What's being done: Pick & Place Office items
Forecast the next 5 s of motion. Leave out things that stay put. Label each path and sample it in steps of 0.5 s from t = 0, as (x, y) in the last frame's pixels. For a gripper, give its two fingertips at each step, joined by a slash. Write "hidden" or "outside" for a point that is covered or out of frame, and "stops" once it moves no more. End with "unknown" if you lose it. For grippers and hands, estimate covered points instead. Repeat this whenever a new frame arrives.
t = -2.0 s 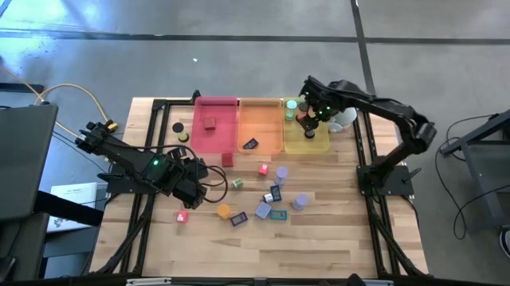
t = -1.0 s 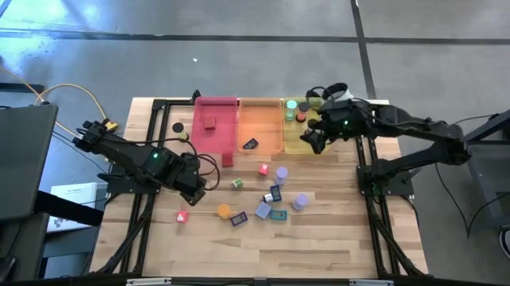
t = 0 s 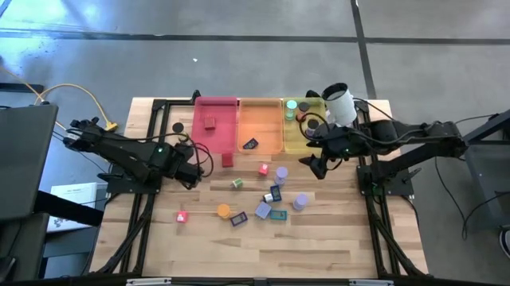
robot's left gripper: (177, 163)/(185, 170) (178, 157)/(190, 168) (177, 148)/(190, 160) (175, 163)/(187, 173) (176, 166)/(188, 176) (175, 170)/(187, 180) (177, 172)/(188, 181) (180, 172)/(185, 176) (180, 175)/(184, 178) (190, 163)/(194, 167) (203, 131)/(206, 136)
robot's right gripper: (299, 160)/(306, 146) (299, 152)/(307, 138) (299, 143)/(308, 130) (297, 143)/(306, 130) (293, 147)/(302, 134) stops

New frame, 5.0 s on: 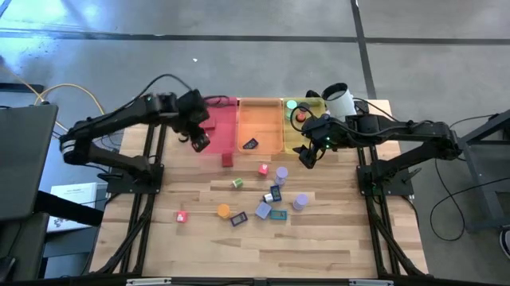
robot's left gripper: (203, 131)/(206, 136) (207, 127)/(210, 132) (215, 131)/(217, 135) (214, 136)/(217, 140) (214, 137)/(216, 141) (212, 135)/(217, 142) (206, 129)/(212, 138) (216, 136)/(220, 146) (221, 158)/(226, 167) (218, 161)/(230, 164) (220, 165)/(231, 167)
robot's right gripper: (293, 149)/(302, 135) (294, 149)/(302, 136) (292, 152)/(300, 139) (290, 152)/(298, 139) (290, 153)/(298, 139) (289, 152)/(297, 139) (289, 152)/(297, 139) (290, 153)/(298, 139) (289, 156)/(297, 143) (289, 161)/(296, 147) (289, 163)/(296, 150)

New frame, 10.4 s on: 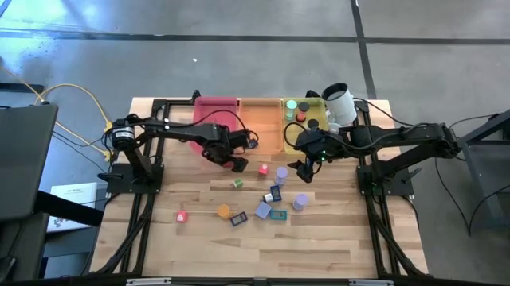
red block stamp: (228, 160) (228, 160) (228, 160) (228, 160) (227, 159) (225, 159) (225, 163) hidden hidden hidden (227, 112)
robot's left gripper: (222, 164)/(237, 170) (220, 161)/(237, 163) (218, 164)/(234, 166) (217, 163)/(234, 166) (218, 161)/(234, 162) (220, 159)/(229, 160) (222, 164)/(231, 167) (222, 149)/(231, 150) (212, 120)/(221, 119) (226, 123)/(234, 122) (220, 113)/(229, 113)

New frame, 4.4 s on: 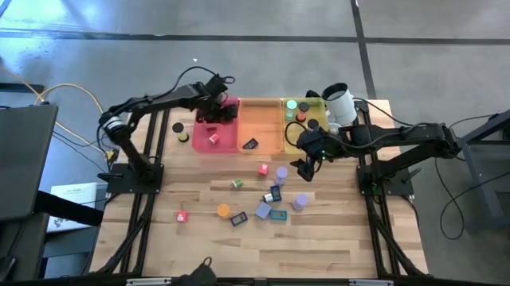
robot's left gripper: (224, 122)/(232, 121) (223, 114)/(232, 114) (221, 117)/(230, 117) (223, 117)/(233, 117) (226, 120)/(234, 121) (227, 120)/(235, 122) (226, 118)/(237, 120) (223, 114)/(231, 120) (215, 137)/(221, 148) (213, 165)/(217, 179) (210, 173)/(214, 189)
robot's right gripper: (290, 163)/(297, 149) (291, 163)/(297, 149) (291, 162)/(297, 148) (291, 162)/(297, 148) (290, 162)/(297, 148) (290, 162)/(297, 148) (289, 161)/(296, 148) (288, 162)/(295, 148) (298, 178)/(305, 166) (313, 195)/(315, 179) (309, 198)/(314, 182)

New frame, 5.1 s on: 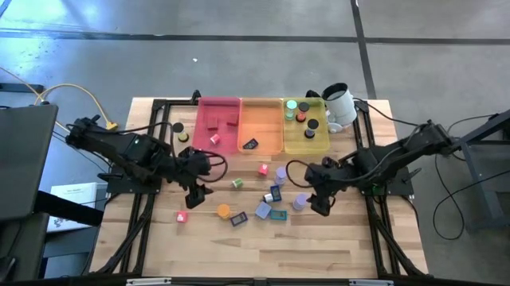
robot's left gripper: (210, 175)/(214, 192) (209, 186)/(210, 204) (211, 184)/(213, 202) (211, 184)/(212, 202) (211, 183)/(211, 202) (209, 183)/(209, 201) (209, 183)/(209, 201) (209, 183)/(209, 201) (212, 181)/(214, 199) (216, 184)/(220, 201) (220, 172)/(224, 189)
robot's right gripper: (308, 201)/(312, 185) (300, 200)/(309, 186) (298, 204)/(308, 191) (297, 205)/(307, 192) (298, 202)/(306, 193) (298, 206)/(306, 197) (300, 206)/(305, 199) (315, 195)/(322, 187) (320, 159)/(327, 152) (328, 124)/(334, 118) (322, 114)/(328, 108)

